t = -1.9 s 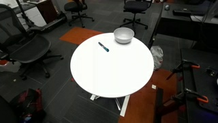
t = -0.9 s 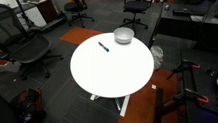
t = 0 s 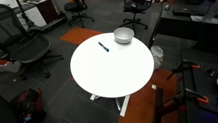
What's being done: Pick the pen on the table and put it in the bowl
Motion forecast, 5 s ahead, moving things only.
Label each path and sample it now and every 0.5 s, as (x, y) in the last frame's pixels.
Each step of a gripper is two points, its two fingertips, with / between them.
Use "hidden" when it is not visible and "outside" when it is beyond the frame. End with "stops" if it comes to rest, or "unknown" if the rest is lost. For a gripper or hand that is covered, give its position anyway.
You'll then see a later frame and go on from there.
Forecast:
gripper: (140, 4)/(133, 11) (129, 18)/(120, 25) (123, 27)/(114, 34) (115, 32)/(107, 38) (110, 35)/(102, 40) (109, 37)/(101, 43) (108, 39)/(101, 44) (108, 41)/(101, 46) (107, 44)/(102, 48) (104, 46)/(103, 47) (101, 43)/(100, 44)

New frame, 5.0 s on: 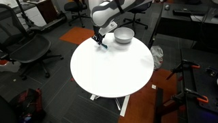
teal pen: (102, 44) (100, 38) (102, 31) (113, 25) (122, 23) (124, 25) (124, 28) (123, 33) (122, 37) stops
gripper: (101, 43)/(100, 44) (97, 36)/(95, 37) (100, 29)/(98, 30) (112, 21)/(110, 22) (123, 20)/(121, 20) (126, 22)/(124, 22) (125, 26)/(123, 27) (123, 29)/(120, 30) (125, 26)/(116, 27) (127, 19)/(117, 20) (137, 15)/(126, 18)

